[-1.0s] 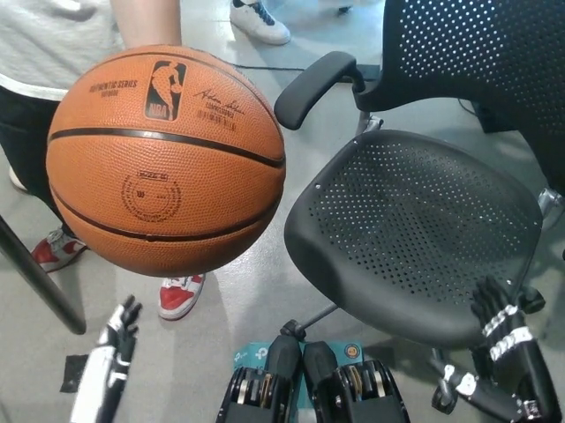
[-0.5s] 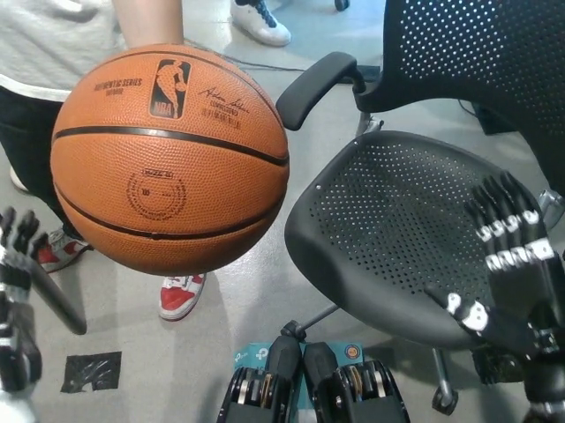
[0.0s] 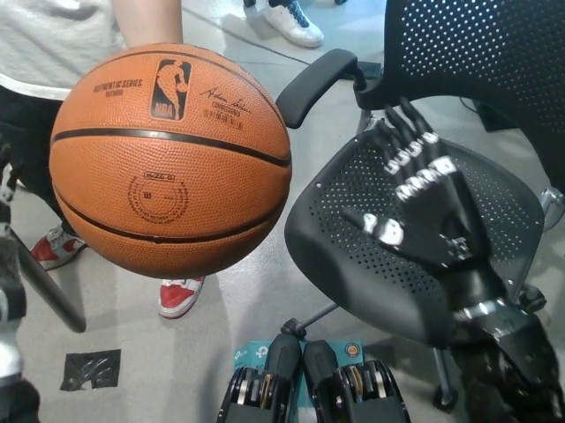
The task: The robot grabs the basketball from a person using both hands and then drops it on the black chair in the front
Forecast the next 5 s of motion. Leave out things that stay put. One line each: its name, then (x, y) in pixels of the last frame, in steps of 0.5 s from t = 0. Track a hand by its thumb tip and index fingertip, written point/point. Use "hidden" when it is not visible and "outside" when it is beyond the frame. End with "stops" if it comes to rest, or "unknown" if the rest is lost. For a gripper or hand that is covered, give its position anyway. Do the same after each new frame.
orange basketball: (170, 160) (167, 163) (169, 159) (185, 169) (191, 172) (215, 153) (272, 108) (354, 36) (426, 70) (441, 141) (454, 166)
left robot hand: (0, 227)/(7, 146) (0, 210)/(35, 111) (6, 200)/(44, 112) (29, 179)/(64, 103) (80, 162)/(78, 108) (125, 124)/(109, 83) (203, 58)/(173, 18) (277, 0)/(239, 0) (384, 12)/(349, 10) (437, 71)/(418, 62) (431, 41)/(411, 33)
right robot hand: (343, 212)/(373, 135) (281, 178)/(307, 113) (278, 169)/(290, 104) (285, 166)/(285, 110) (270, 160)/(284, 109) (290, 145)/(311, 100) (346, 100)/(368, 58) (439, 0)/(461, 0) (496, 12)/(522, 9) (462, 74)/(482, 56) outside
human hand: outside outside outside outside outside outside outside (96, 143)/(103, 167) (53, 124)/(79, 154) (71, 122)/(94, 153) (84, 125)/(100, 144)

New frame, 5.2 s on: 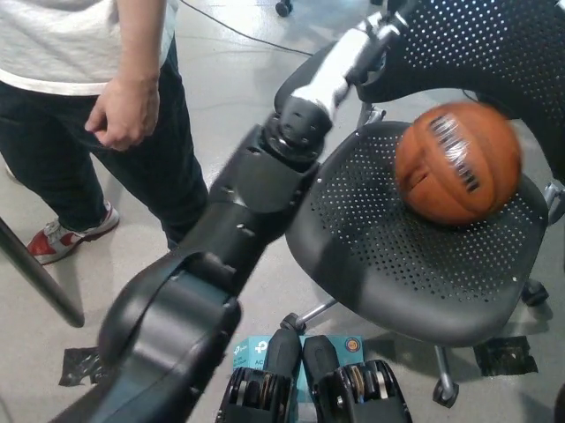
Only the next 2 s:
orange basketball: (458, 163) (416, 171) (454, 152) (458, 181) (456, 160)
left robot hand: (412, 4)/(388, 0) (373, 69)/(362, 49) (259, 260)/(251, 206) (188, 373)/(175, 319) (187, 366)/(170, 311)
right robot hand: outside (533, 63)/(563, 26) (484, 280)/(549, 222) (436, 394)/(500, 317) (431, 399)/(488, 328)
human hand: (87, 128)/(100, 138) (102, 124)/(107, 143) (81, 107)/(102, 136) (103, 102)/(128, 131) (72, 103)/(90, 134)

